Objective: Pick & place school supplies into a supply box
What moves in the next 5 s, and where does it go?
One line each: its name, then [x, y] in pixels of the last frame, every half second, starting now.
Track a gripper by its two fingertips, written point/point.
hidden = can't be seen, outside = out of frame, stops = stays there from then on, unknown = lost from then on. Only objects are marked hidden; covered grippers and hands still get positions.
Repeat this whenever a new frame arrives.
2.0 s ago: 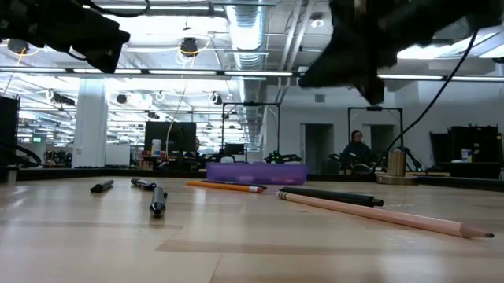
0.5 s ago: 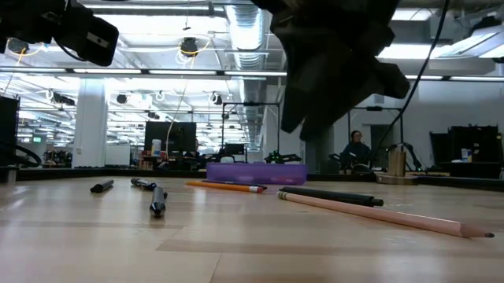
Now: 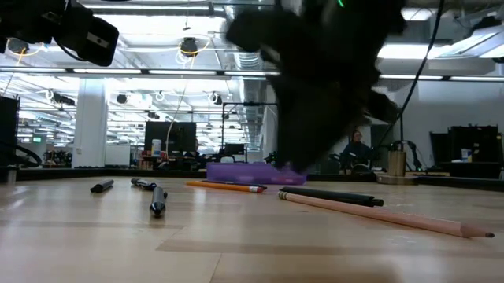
light pink wooden pencil: [383, 215] [384, 215] [378, 213] [379, 213] [375, 212] [361, 210] [303, 147] [282, 174] [280, 185] stops
robot's left gripper: [88, 11]/outside [88, 14]/outside [89, 14]/outside [88, 14]/[65, 0] [88, 15]/[64, 1] [87, 15]/[64, 1] [83, 13]/outside [83, 13]/outside [97, 20]/[75, 8] [119, 34]/[104, 24] [122, 36]/[108, 26]
robot's right gripper: [284, 168]/[299, 171] [289, 197]/[305, 197] [291, 200]/[306, 200] [302, 218]/[316, 217] [309, 219]/[310, 219] [291, 207]/[291, 207] [251, 146]/[251, 146] [247, 128]/[247, 128] [273, 139]/[274, 139] [262, 144]/[261, 143] [260, 152]/[260, 152]

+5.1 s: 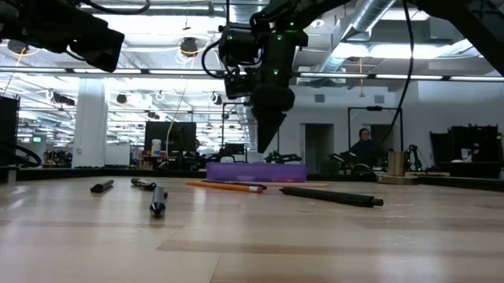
light pink wooden pencil: [280, 185] [280, 185] [280, 185] [281, 185] [283, 180] [279, 160] [268, 143] [262, 159] [261, 178] stops
robot's left gripper: [122, 36]/[108, 26] [121, 36]/[107, 26] [121, 36]/[107, 26] [121, 36]/[107, 27] [121, 38]/[106, 28] [121, 37]/[107, 28] [121, 37]/[107, 28] [121, 37]/[107, 28] [121, 37]/[106, 28] [120, 40]/[106, 31] [118, 45]/[104, 37]
robot's right gripper: [260, 153]/[260, 153] [269, 182]/[268, 181] [272, 182]/[271, 181] [276, 200]/[275, 199] [274, 193]/[274, 193] [270, 161]/[270, 161] [257, 141]/[257, 141] [249, 143]/[250, 143] [251, 144]/[252, 143] [283, 140]/[285, 139] [272, 119]/[273, 118]

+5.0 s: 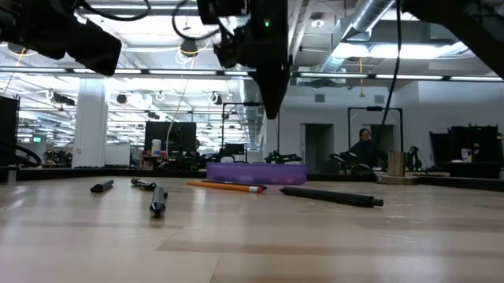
matte black click pen: [331, 197] [331, 197] [331, 197] [331, 197] [331, 197] [331, 197] [331, 183] [332, 169] [317, 162] [290, 160] [264, 158]
robot's left gripper: [118, 45]/[104, 37] [107, 63]/[91, 56] [114, 67]/[99, 60] stops
robot's right gripper: [272, 119]/[273, 118] [284, 84]/[286, 83] [297, 127]/[303, 131] [286, 145]/[300, 152] [308, 169]/[329, 176] [306, 203]/[326, 205] [323, 210]/[327, 210] [329, 185]/[330, 185] [276, 133]/[276, 133] [258, 128]/[258, 128] [253, 159]/[254, 158]

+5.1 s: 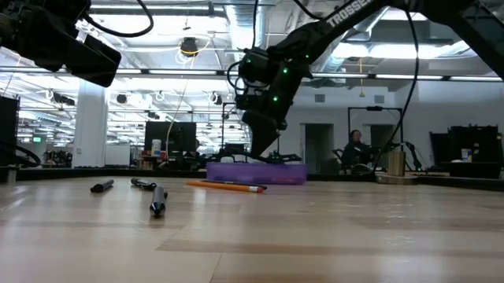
matte black click pen: [259, 158] [258, 173] stops
robot's left gripper: [114, 66]/[100, 59] [119, 68]/[106, 62] [124, 56]/[113, 49] [122, 77]/[108, 75] [140, 128]/[126, 131] [153, 153]/[140, 154] [155, 168]/[142, 169] [152, 170]/[140, 171] [153, 170]/[139, 172] [159, 168]/[138, 173] [153, 184]/[131, 188]
robot's right gripper: [252, 158]/[254, 158] [261, 151]/[267, 148] [284, 107]/[290, 105] [270, 89]/[277, 95] [268, 64]/[273, 72] [271, 64]/[276, 72] [274, 71]/[279, 78] stops

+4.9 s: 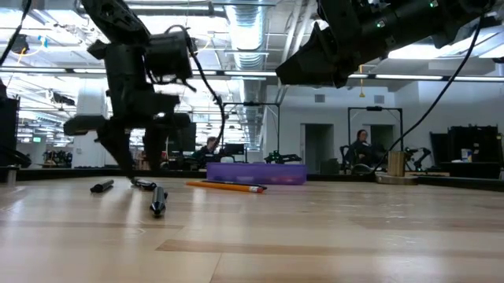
glossy black pen: [144, 185] [145, 185] [145, 185] [146, 185] [151, 184] [189, 158] [244, 119] [263, 126] [265, 148] [264, 175] [264, 175]
robot's left gripper: [155, 176]/[134, 180] [155, 185]/[134, 190] [156, 185]/[135, 190] [151, 191]/[131, 194] [141, 193]/[139, 193] [184, 167]/[182, 168] [244, 101]/[243, 101] [258, 134]/[258, 134] [256, 145]/[255, 146] [242, 123]/[239, 118] [185, 6]/outside
robot's right gripper: [276, 75]/[280, 82] [277, 77]/[281, 84] [278, 74]/[282, 81] [278, 73]/[281, 80] [277, 73]/[281, 80] [279, 69]/[282, 78] [281, 64]/[284, 74] [281, 65]/[285, 74] [283, 69]/[287, 78] [281, 64]/[285, 74] [257, 25]/[261, 40]

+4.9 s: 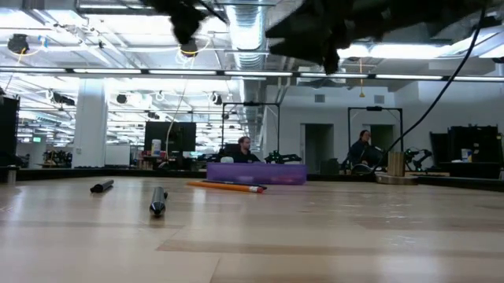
slim black pen: [102, 186] [102, 186] [102, 186] [102, 186] [102, 186] [102, 186] [102, 186] [102, 186] [103, 186] [109, 186] [148, 143]
robot's left gripper: [207, 19]/[200, 4] [119, 4]/outside [114, 26]/[100, 12] [131, 94]/[116, 90] [123, 146]/[102, 147] [119, 163]/[96, 166] [115, 177]/[92, 179] [115, 189]/[92, 191] [106, 194]/[94, 195] [104, 190]/[101, 191] [131, 151]/[130, 151]
robot's right gripper: [265, 37]/[269, 51] [210, 46]/[219, 57] [219, 85]/[229, 93] [267, 121]/[272, 121] [273, 124]/[275, 123] [278, 126]/[280, 125] [279, 127]/[281, 126] [282, 125]/[282, 125] [288, 123]/[287, 123] [307, 130]/[305, 129] [334, 133]/[330, 129]

